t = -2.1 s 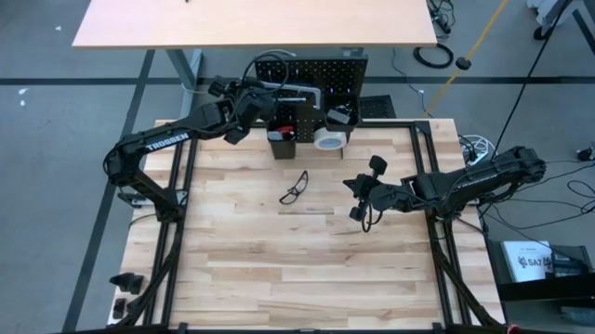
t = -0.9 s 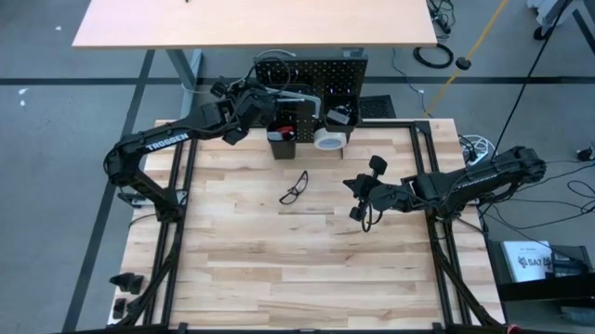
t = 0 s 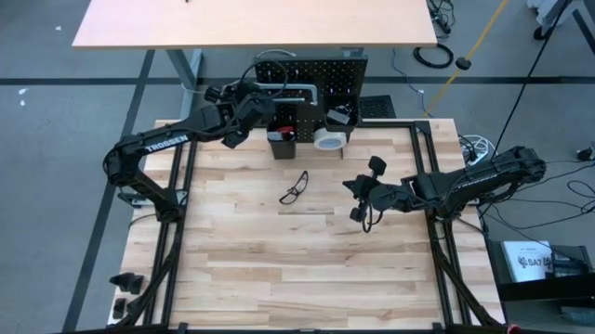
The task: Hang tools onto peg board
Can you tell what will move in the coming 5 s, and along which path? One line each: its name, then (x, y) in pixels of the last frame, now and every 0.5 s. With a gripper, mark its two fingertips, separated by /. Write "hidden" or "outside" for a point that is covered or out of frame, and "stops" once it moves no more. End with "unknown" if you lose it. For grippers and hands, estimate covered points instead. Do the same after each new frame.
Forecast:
robot's left gripper: (237, 83)/(246, 87) (244, 87)/(252, 90) (246, 87)/(254, 90) (249, 86)/(258, 90) (248, 85)/(259, 91) (247, 84)/(257, 90) (248, 87)/(258, 94) (247, 87)/(258, 97) (247, 87)/(261, 101) (249, 90)/(263, 104) (249, 93)/(263, 107)

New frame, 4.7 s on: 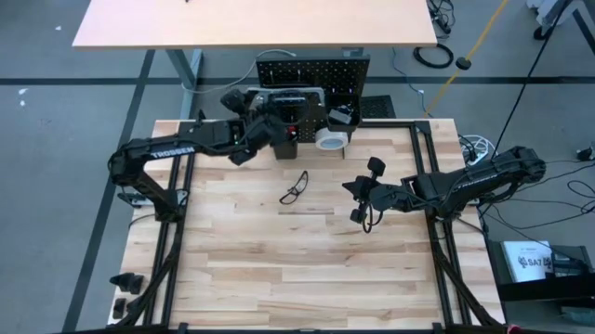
robot's left gripper: (248, 90)/(261, 104) (246, 96)/(261, 110) (248, 134)/(263, 152) (247, 196)/(256, 215) (250, 218)/(254, 231) (248, 214)/(248, 214) (281, 233)/(281, 233) (287, 190)/(287, 190) (285, 183)/(287, 188) (283, 185)/(288, 198) (285, 185)/(290, 198)
robot's right gripper: (343, 185)/(343, 185) (343, 185)/(343, 185) (343, 185)/(343, 185) (341, 189)/(341, 189) (316, 205)/(317, 202) (304, 195)/(309, 190) (308, 210)/(312, 204) (344, 197)/(349, 191) (352, 188)/(358, 183) stops

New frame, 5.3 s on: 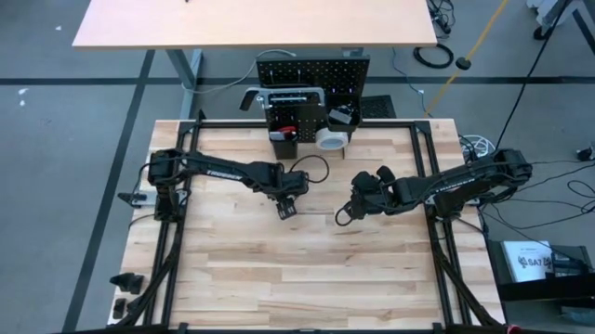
clear safety glasses: (295, 188) (297, 189) (299, 186) (298, 174) (291, 158) (298, 148) (300, 148) (298, 164) (303, 192) (306, 212) (307, 222)
robot's left gripper: (282, 188)/(287, 201) (284, 194)/(285, 196) (285, 193)/(285, 193) (300, 182)/(301, 182) (302, 178)/(302, 178) (306, 164)/(306, 164) (307, 165)/(307, 166) (300, 172)/(300, 173) (310, 202)/(310, 203) (293, 215)/(293, 216) (297, 222)/(297, 223)
robot's right gripper: (351, 189)/(357, 183) (351, 189)/(357, 183) (351, 190)/(357, 184) (350, 192)/(356, 186) (344, 199)/(348, 190) (343, 200)/(348, 191) (328, 207)/(333, 197) (318, 197)/(322, 186) (339, 189)/(344, 179) (347, 198)/(348, 189) (332, 204)/(332, 195)

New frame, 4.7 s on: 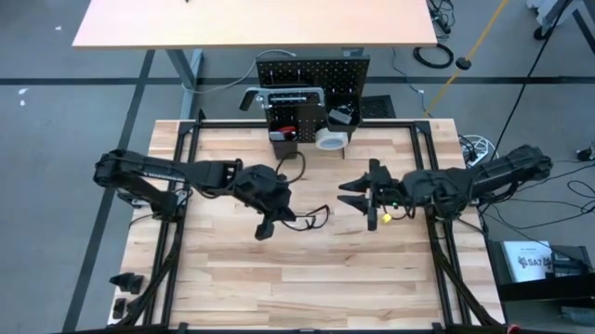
clear safety glasses: (306, 218) (308, 225) (307, 227) (305, 228) (306, 227) (308, 226) (313, 215) (329, 166) (346, 116) (342, 105) (344, 107)
robot's left gripper: (295, 219)/(295, 220) (297, 224)/(297, 225) (295, 226)/(295, 227) (295, 226)/(295, 227) (295, 225)/(295, 226) (296, 217)/(295, 227) (286, 197)/(283, 212) (272, 192)/(269, 209) stops
robot's right gripper: (339, 197)/(340, 188) (330, 209)/(329, 200) (324, 221)/(324, 212) (322, 225)/(322, 216) (321, 221)/(321, 220) (323, 223)/(323, 222) (326, 218)/(326, 217) (347, 171)/(348, 170) (363, 134)/(364, 134) (360, 121)/(360, 121) (360, 120)/(360, 120)

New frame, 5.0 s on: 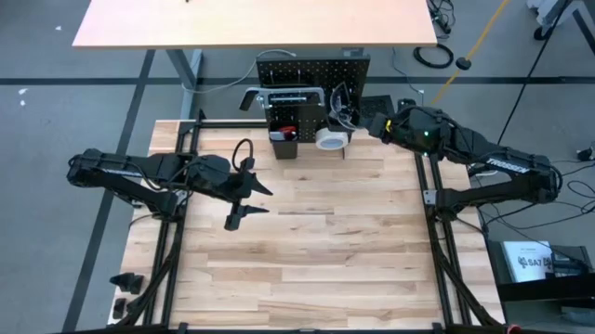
robot's right gripper: (360, 120)/(360, 120) (357, 122)/(358, 122) (357, 122)/(358, 122) (359, 117)/(360, 117) (360, 114)/(362, 115) (360, 112)/(362, 113) (362, 113)/(364, 113) (359, 113)/(365, 114) (368, 108)/(373, 109) (362, 134)/(366, 120) (360, 131)/(365, 117)

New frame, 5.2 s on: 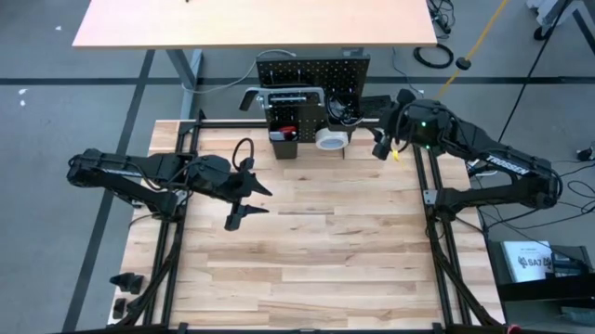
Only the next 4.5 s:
clear safety glasses: (344, 109) (345, 108) (345, 107) (351, 108) (358, 116) (349, 125) (330, 133) (311, 142) (298, 131) (284, 123)
white tape roll: (332, 139) (332, 139) (332, 139) (331, 158) (331, 169) stops
robot's left gripper: (272, 194)/(269, 210) (272, 194)/(269, 210) (272, 195)/(269, 211) (272, 195)/(269, 211) (272, 195)/(269, 211) (273, 194)/(270, 210) (273, 194)/(270, 210) (265, 173)/(266, 189) (254, 174)/(256, 190) (253, 176)/(255, 192)
robot's right gripper: (362, 126)/(368, 112) (356, 127)/(361, 117) (359, 119)/(361, 116) (355, 120)/(355, 120) (357, 125)/(357, 125) (358, 142)/(358, 142) (357, 149)/(357, 149) (314, 152)/(314, 152) (296, 134)/(296, 134) (279, 127)/(279, 127)

